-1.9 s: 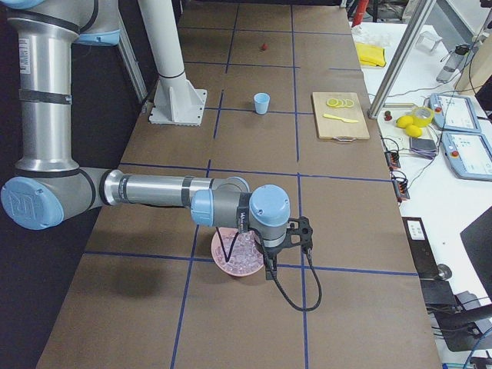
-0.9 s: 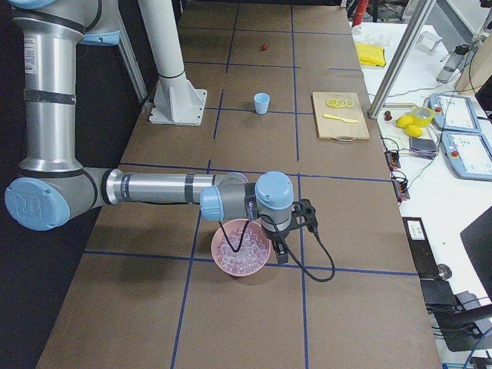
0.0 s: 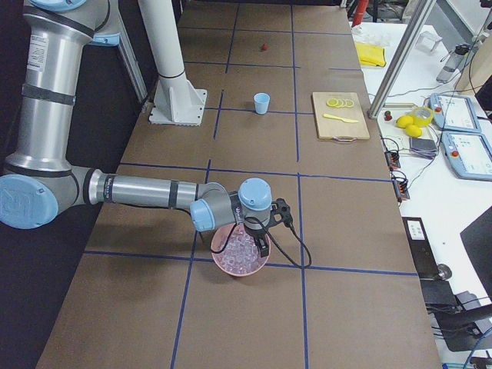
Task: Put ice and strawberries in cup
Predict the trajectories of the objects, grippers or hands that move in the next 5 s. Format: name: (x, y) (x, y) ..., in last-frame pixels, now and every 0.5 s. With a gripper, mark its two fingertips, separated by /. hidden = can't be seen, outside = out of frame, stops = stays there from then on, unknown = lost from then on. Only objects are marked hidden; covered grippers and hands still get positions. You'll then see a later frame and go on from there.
clear ice cube: (254, 257) (254, 257) (254, 257) (257, 255) (263, 249) (266, 206) (269, 163) (271, 124) (266, 108) (260, 92) hidden
robot's right gripper: (252, 228)/(261, 252) (249, 234)/(256, 254) (247, 239)/(253, 257) (246, 245)/(250, 255) (254, 243)/(256, 248) (273, 211)/(275, 216) (280, 158)/(280, 163) (270, 115)/(270, 118) (259, 90)/(259, 93) stops

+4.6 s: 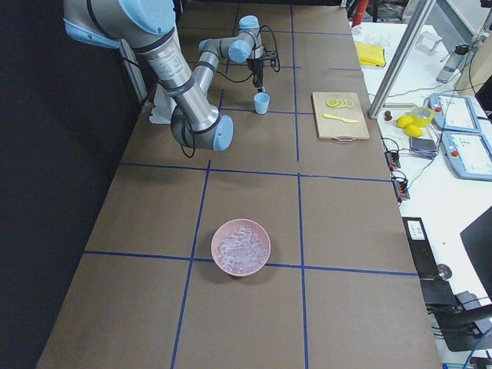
robot's right gripper: (261, 89)/(261, 92) (262, 89)/(261, 93) (263, 83)/(261, 94) (273, 94)/(274, 107) (273, 127)/(279, 142) (255, 170)/(264, 189) (237, 199)/(244, 219) (234, 220)/(240, 240) (233, 226)/(239, 245) (233, 230)/(239, 248) (233, 233)/(238, 250)

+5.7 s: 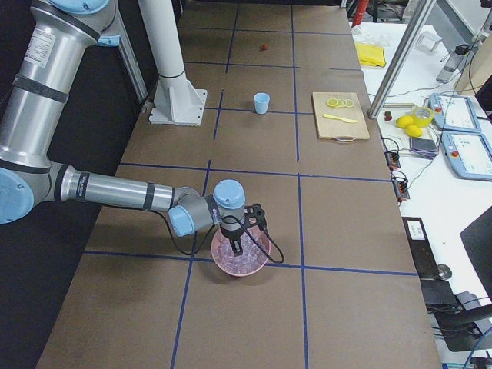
clear ice cube: (238, 254) (241, 245) (244, 236) (252, 206) (262, 170) (271, 133) (268, 119) (264, 108) (260, 97) hidden hidden
robot's right gripper: (233, 237)/(237, 252) (234, 240)/(237, 250) (239, 233)/(240, 238) (258, 196)/(259, 201) (276, 152)/(277, 157) (268, 110)/(268, 113) (262, 87)/(262, 90) (260, 89)/(260, 92) (261, 94)/(260, 97) (261, 92)/(260, 98) (265, 86)/(263, 98)

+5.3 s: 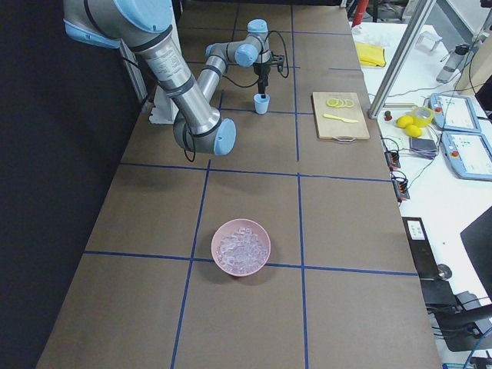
robot's right gripper: (268, 92)/(267, 104) (269, 119)/(273, 134) (261, 164)/(269, 182) (249, 198)/(259, 218) (243, 221)/(252, 242) (236, 235)/(243, 255) (235, 243)/(242, 262) (237, 247)/(243, 265) (237, 250)/(242, 267) (237, 252)/(242, 267) (241, 252)/(243, 257)

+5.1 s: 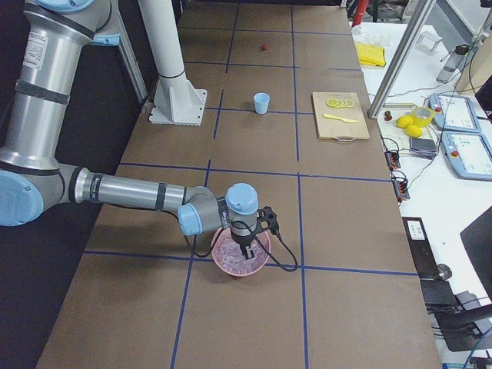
clear ice cube: (250, 258) (263, 220) (271, 179) (268, 132) (265, 105) (263, 92) hidden hidden hidden hidden hidden
robot's right gripper: (243, 249)/(245, 254) (258, 220)/(259, 226) (274, 171)/(275, 176) (270, 129)/(270, 133) (265, 97)/(265, 100) (263, 89)/(263, 92) (262, 89)/(261, 94) (265, 84)/(263, 95) (285, 91)/(284, 103) (301, 118)/(305, 134) (294, 169)/(303, 189)

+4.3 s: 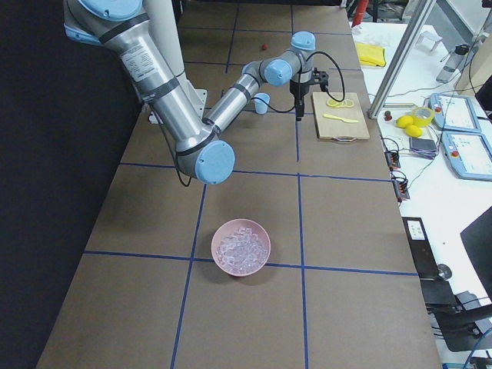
robot's left gripper: outside outside outside outside/(279, 4) (277, 15)/(274, 21) (273, 31)/(270, 38) (269, 40)/(267, 47) (267, 43)/(264, 51) (266, 44)/(264, 52) stops
robot's right gripper: (295, 103)/(297, 118) (301, 143)/(308, 161) (276, 199)/(286, 223) (253, 225)/(259, 252) stops

